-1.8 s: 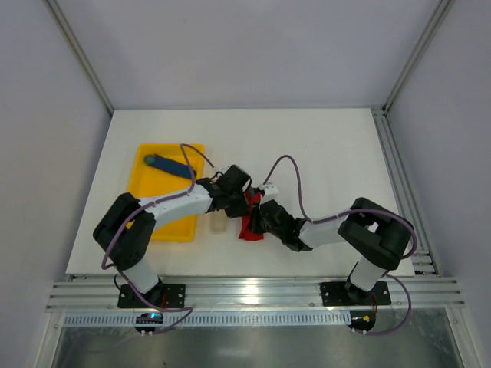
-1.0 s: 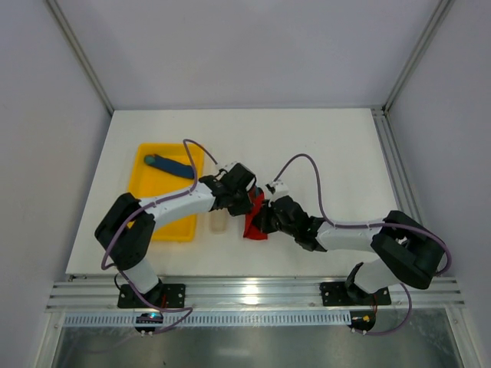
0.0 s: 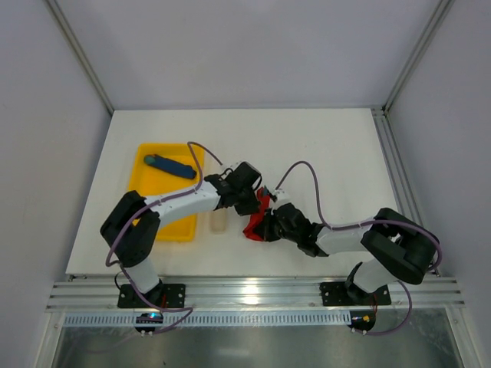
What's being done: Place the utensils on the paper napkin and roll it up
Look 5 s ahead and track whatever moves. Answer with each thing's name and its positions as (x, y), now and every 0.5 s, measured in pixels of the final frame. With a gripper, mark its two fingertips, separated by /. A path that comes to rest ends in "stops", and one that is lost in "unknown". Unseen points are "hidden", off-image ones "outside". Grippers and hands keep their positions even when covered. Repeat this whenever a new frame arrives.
red paper napkin wrapped around utensils: (259, 217) (259, 215) (260, 216) (260, 217) (260, 217) (259, 215) (258, 213) (256, 212) (255, 210) (254, 207) (253, 205)
robot's right gripper: (255, 230)/(255, 230) (252, 228)/(252, 228) (255, 230)/(255, 230) (255, 232)/(255, 232) (253, 233)/(255, 232) (250, 233)/(260, 232) (253, 228)/(263, 229) (254, 228)/(264, 229) (260, 222)/(264, 222) (257, 224)/(266, 222) (248, 227)/(260, 222)

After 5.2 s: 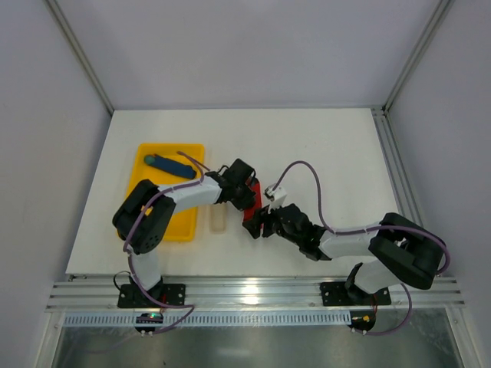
robot's left gripper: (254, 204)/(254, 204) (255, 203)/(255, 203) (256, 202)/(256, 202) (256, 197)/(258, 195) (247, 179)/(252, 177) (243, 210)/(244, 210) (247, 211)/(248, 211) (247, 211)/(250, 210) (253, 216)/(257, 214) (252, 223)/(255, 222) (253, 223)/(256, 222)
robot's right gripper: (243, 223)/(255, 216) (240, 221)/(253, 214) (246, 218)/(255, 215) (250, 220)/(251, 220) (248, 223)/(248, 223) (248, 223)/(248, 223) (250, 219)/(256, 220) (257, 221)/(259, 221) (257, 223)/(258, 223) (258, 223)/(264, 225) (267, 218)/(273, 219)

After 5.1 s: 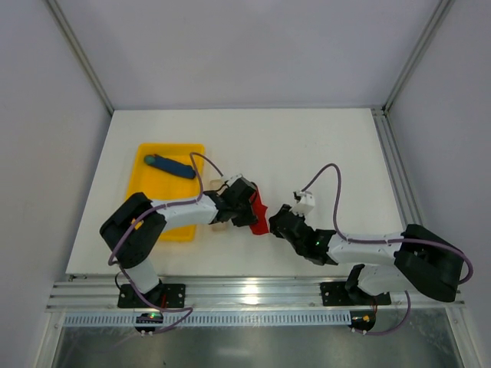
red paper napkin wrapped around utensils: (258, 210) (260, 212) (263, 216) (263, 217) (262, 218) stops
robot's right gripper: (271, 219)/(276, 220) (266, 225)/(270, 225) (260, 231)/(267, 232) (271, 224)/(283, 228) (267, 217)/(274, 218) (269, 223)/(271, 224) (274, 233)/(274, 233) (268, 218)/(276, 220) (266, 215)/(269, 216) stops

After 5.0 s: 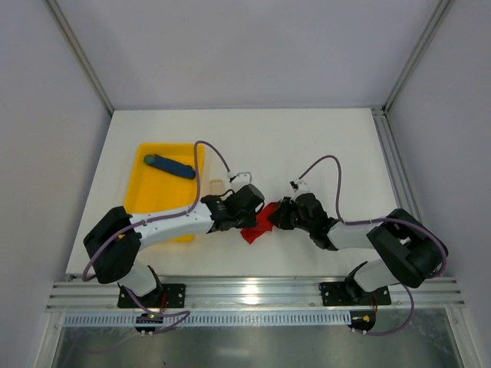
robot's left gripper: (249, 220)/(254, 220) (243, 232)/(248, 232) (243, 238)/(247, 238) (247, 234)/(249, 234) (253, 223)/(256, 223) (253, 219)/(262, 224) (254, 221)/(262, 228) (255, 220)/(262, 226) (257, 224)/(257, 224) (259, 221)/(259, 221) (261, 222)/(261, 222)
robot's right gripper: (269, 217)/(269, 217) (269, 217)/(269, 217) (267, 215)/(267, 215) (266, 215)/(266, 215) (260, 210)/(260, 210) (259, 211)/(259, 211) (258, 211)/(258, 211) (258, 212)/(258, 212) (256, 209)/(259, 209) (273, 200)/(278, 201) (273, 223)/(279, 226)

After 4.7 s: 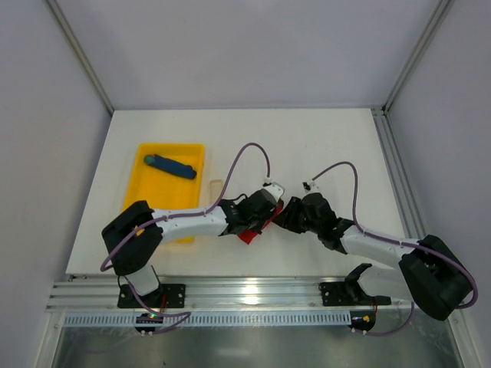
red paper napkin wrapped around utensils: (260, 221) (259, 223) (259, 226) (259, 228) (259, 230) (257, 230) (256, 229) (257, 230) (258, 233) (263, 234) (264, 235)
robot's left gripper: (260, 221)/(260, 221) (261, 226)/(261, 226) (265, 233)/(265, 233) (265, 237)/(265, 238) (265, 237)/(265, 237) (264, 236)/(265, 237) (261, 196)/(265, 197) (270, 207)/(271, 208) (265, 211)/(266, 211) stops
robot's right gripper: (274, 219)/(280, 221) (270, 219)/(275, 222) (267, 217)/(271, 219) (267, 217)/(270, 219) (262, 223)/(268, 224) (262, 228)/(263, 228) (261, 227)/(261, 227) (262, 228)/(262, 228) (264, 230)/(264, 230) (269, 233)/(269, 233) (270, 234)/(270, 234)

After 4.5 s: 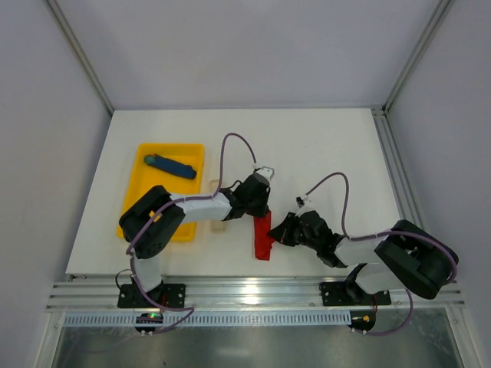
robot's left gripper: (264, 210)/(265, 210) (263, 209)/(266, 210) (262, 204)/(265, 205) (262, 240)/(265, 241) (260, 254)/(263, 255) (262, 254)/(264, 254) (263, 253)/(266, 254) (264, 253)/(266, 254) (265, 253)/(267, 254) (270, 252)/(273, 253) (271, 252)/(273, 253)
robot's right gripper: (269, 233)/(269, 233) (270, 234)/(270, 234) (270, 235)/(270, 235) (269, 234)/(269, 234) (269, 234)/(269, 234) (269, 229)/(275, 230) (270, 234)/(273, 234) (277, 238)/(280, 238) (262, 221)/(265, 221) (271, 230)/(273, 230) (276, 226)/(278, 226)

